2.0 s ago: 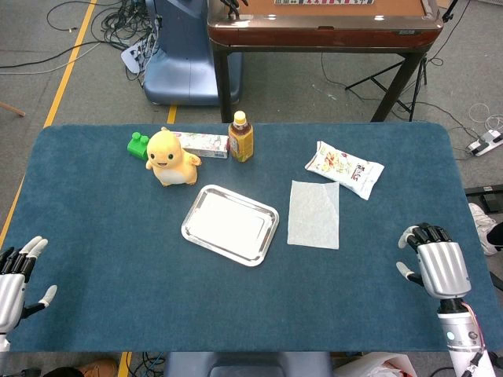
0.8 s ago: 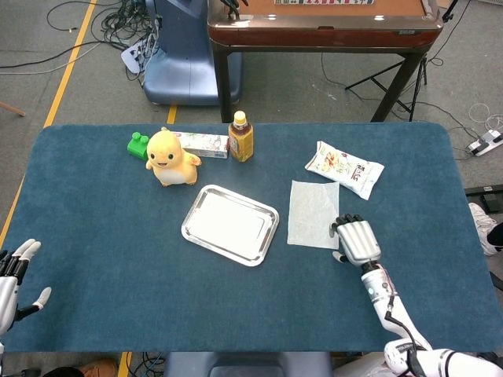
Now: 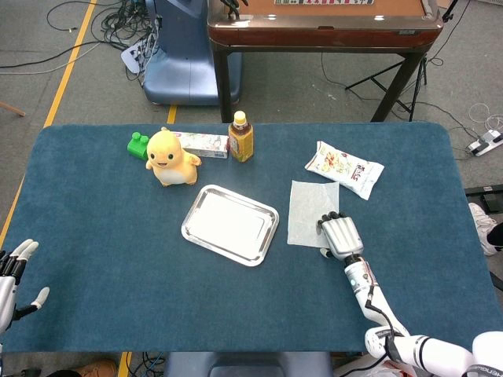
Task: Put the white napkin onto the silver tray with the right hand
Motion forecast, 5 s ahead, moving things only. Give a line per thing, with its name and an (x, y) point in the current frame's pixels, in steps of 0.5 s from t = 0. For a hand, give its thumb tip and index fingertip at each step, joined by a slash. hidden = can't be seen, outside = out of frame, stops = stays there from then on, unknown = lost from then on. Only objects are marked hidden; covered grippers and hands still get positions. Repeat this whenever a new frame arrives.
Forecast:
white napkin: (314, 214) (314, 214) (314, 213) (312, 208) (311, 203) (311, 200) (293, 203) (250, 219) (238, 225) (242, 234) (246, 239)
left hand: (47, 289)/(37, 243) (46, 290)/(35, 244) (45, 291)/(34, 245) (45, 291)/(34, 246) (45, 291)/(34, 245) (44, 290)/(33, 244) (42, 291)/(30, 245) (37, 294)/(24, 248) (35, 295)/(21, 250) stops
right hand: (321, 251)/(318, 232) (321, 250)/(318, 232) (320, 248)/(318, 231) (321, 241)/(320, 229) (323, 232)/(322, 224) (324, 227)/(323, 219) (309, 217)/(307, 209) (266, 207)/(262, 199) (266, 232)/(260, 225) (273, 249)/(267, 243) (279, 253)/(272, 247)

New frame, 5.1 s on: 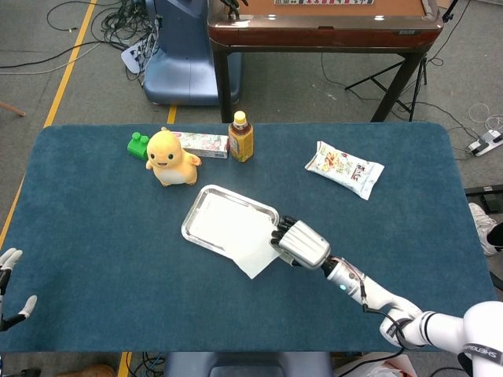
white napkin: (247, 240) (247, 231) (234, 231) (228, 229) (226, 227) (227, 225) (230, 225) stops
left hand: (35, 297)/(21, 251) (35, 298)/(21, 252) (35, 297)/(21, 252) (32, 298)/(17, 253) (32, 298)/(17, 252) (31, 298)/(16, 254) (31, 299)/(16, 254) (32, 299)/(16, 254) (33, 297)/(18, 252) (35, 291)/(20, 247) (41, 285)/(28, 240)
right hand: (280, 254)/(273, 247) (277, 243)/(270, 237) (265, 242)/(258, 235) (258, 239)/(250, 233) (257, 235)/(248, 228) (259, 230)/(248, 222) (266, 228)/(250, 214) (270, 226)/(251, 208) (281, 223)/(263, 203) (302, 218)/(287, 197) (384, 232)/(378, 204)

